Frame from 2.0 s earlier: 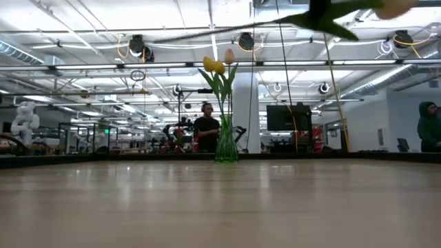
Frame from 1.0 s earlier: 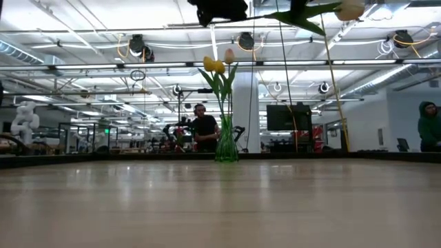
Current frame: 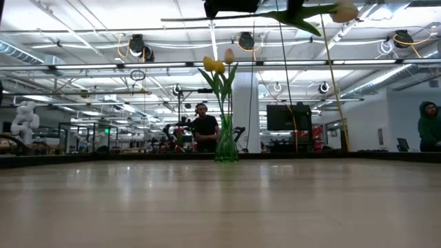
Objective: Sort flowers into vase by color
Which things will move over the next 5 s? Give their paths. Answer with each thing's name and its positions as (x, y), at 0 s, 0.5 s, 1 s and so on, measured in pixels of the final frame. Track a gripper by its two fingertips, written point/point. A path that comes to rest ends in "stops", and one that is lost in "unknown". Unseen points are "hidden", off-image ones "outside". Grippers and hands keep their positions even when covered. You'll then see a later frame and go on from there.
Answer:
robot's left gripper: (254, 8)/(255, 0) (246, 20)/(248, 15) (245, 22)/(246, 18) (244, 21)/(244, 21) (242, 24)/(242, 24) outside outside outside outside outside outside
robot's right gripper: (293, 21)/(293, 21) (292, 18)/(292, 18) (291, 18)/(291, 18) (290, 18)/(290, 18) outside/(304, 5) outside outside/(331, 10) outside outside outside outside

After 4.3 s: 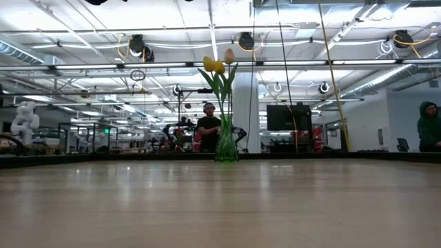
pale peach tulip: hidden hidden hidden hidden hidden (232, 7) (240, 32) (234, 52) (227, 76) (225, 82) (223, 88)
robot's right gripper: outside outside outside outside outside (232, 1)/(232, 1) (238, 36)/(238, 36) (231, 51)/(231, 51) (226, 75)/(226, 75) (223, 95)/(225, 95) (218, 92)/(226, 94)

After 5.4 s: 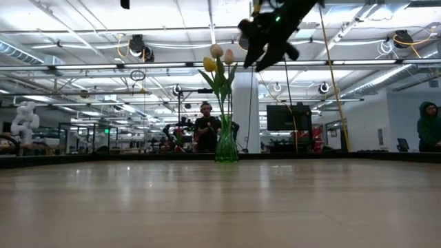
robot's left gripper: outside (150, 10)/(148, 1) (130, 47)/(123, 38) (117, 46)/(108, 35) (108, 41)/(99, 31) (110, 52)/(101, 43) (110, 58)/(101, 48) stops
robot's right gripper: (242, 71)/(252, 75) (271, 40)/(281, 46) (266, 46)/(275, 52) (272, 45)/(281, 52) (273, 42)/(281, 49) (272, 37)/(280, 46) (263, 56)/(268, 65) (313, 92)/(313, 103) (346, 81)/(338, 94) (347, 63)/(338, 76) (346, 63)/(338, 77)

